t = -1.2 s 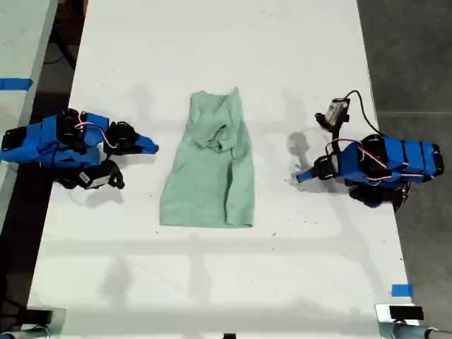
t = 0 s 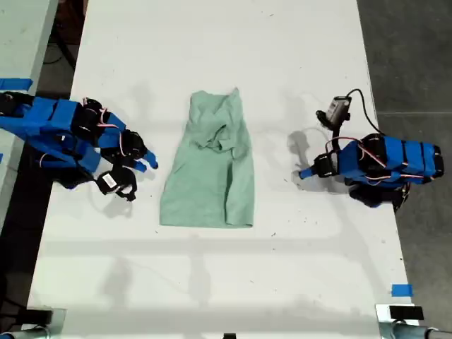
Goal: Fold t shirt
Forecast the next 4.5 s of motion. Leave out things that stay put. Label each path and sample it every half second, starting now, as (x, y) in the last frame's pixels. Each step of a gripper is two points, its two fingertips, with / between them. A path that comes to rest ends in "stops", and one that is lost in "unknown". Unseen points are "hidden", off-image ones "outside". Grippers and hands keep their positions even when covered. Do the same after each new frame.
robot's left gripper: (148, 169)/(151, 168) (159, 181)/(173, 183) (165, 187)/(178, 189) (165, 188)/(165, 188) (172, 185)/(173, 185) (195, 185)/(195, 185) (209, 193)/(220, 195) (191, 186)/(203, 188) (160, 164)/(171, 163) (152, 178)/(155, 176)

